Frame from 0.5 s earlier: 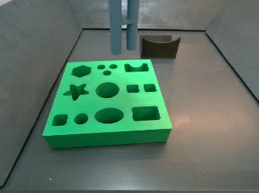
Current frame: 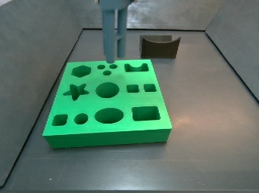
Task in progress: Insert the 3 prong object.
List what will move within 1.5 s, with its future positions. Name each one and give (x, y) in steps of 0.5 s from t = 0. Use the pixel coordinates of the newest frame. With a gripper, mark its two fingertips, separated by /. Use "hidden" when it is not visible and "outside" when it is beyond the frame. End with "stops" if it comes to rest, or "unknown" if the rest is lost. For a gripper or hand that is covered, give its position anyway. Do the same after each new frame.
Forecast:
blue three-prong object: (115, 21) (106, 35) (106, 36) (107, 42)
robot gripper: (98, 3)/(133, 1) (91, 27)/(122, 23) (93, 28)/(122, 23) (95, 37)/(122, 29)

